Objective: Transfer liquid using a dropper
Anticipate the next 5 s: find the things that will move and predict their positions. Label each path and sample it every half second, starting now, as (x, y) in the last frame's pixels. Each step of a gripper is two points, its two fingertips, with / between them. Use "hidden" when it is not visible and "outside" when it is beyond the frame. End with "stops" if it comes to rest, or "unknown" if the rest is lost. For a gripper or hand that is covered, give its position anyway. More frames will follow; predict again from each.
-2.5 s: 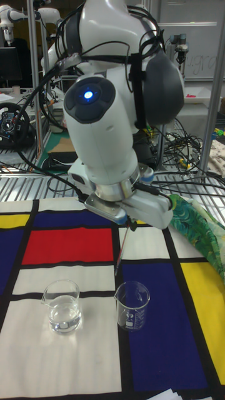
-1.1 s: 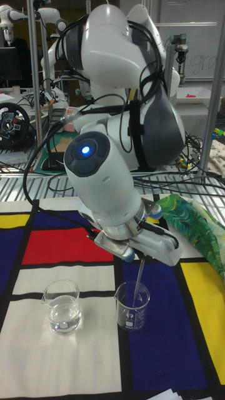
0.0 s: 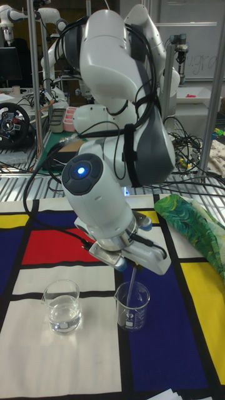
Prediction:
glass dropper with red bulb: (131, 286) (130, 288) (129, 290) (131, 293) (140, 299) (141, 297) (141, 296) (138, 293) (140, 294) (138, 293) (137, 293)
robot gripper: (134, 267)/(140, 271) (133, 268)/(138, 272) (132, 270)/(137, 274) (128, 269)/(140, 277) (121, 264)/(149, 283) (123, 259)/(152, 280) (125, 255)/(154, 277) (126, 247)/(155, 269) (127, 245)/(155, 268) (122, 249)/(149, 274) (111, 256)/(138, 281)

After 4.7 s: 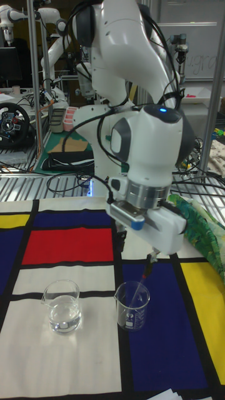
robot gripper: (120, 252)/(147, 277) (105, 259)/(132, 285) (101, 262)/(128, 288) (107, 262)/(134, 287) (115, 260)/(144, 284) (124, 258)/(153, 281) (132, 257)/(162, 280) (139, 259)/(168, 283) (143, 260)/(171, 284) (145, 263)/(168, 283) (146, 266)/(165, 282)

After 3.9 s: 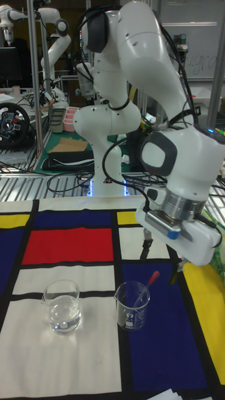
glass dropper with red bulb: (140, 295) (140, 295) (140, 295) (140, 295) (139, 295) (139, 295) (138, 287) (135, 276) (135, 268) (136, 265) (134, 261)
robot gripper: (143, 260)/(172, 284) (144, 263)/(169, 283) (146, 266)/(165, 282) (147, 268)/(162, 281) (149, 271)/(159, 280) (150, 274)/(156, 279) (148, 266)/(154, 270) (144, 252)/(150, 256) (142, 243)/(148, 247) (140, 240)/(146, 243) (137, 237)/(143, 240)

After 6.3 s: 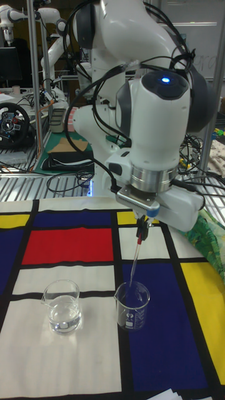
glass dropper with red bulb: (135, 262) (134, 269) (133, 279) (131, 288) (131, 289) (132, 291) (135, 292) (137, 294) (139, 295) (141, 297) (143, 298)
robot gripper: (138, 237)/(144, 240) (137, 245)/(143, 248) (136, 255)/(142, 258) (135, 265)/(141, 268) (136, 266)/(141, 269) (135, 266)/(144, 271) (133, 265)/(147, 273) (131, 264)/(150, 275) (129, 262)/(153, 277) (127, 261)/(157, 279) (126, 260)/(159, 280)

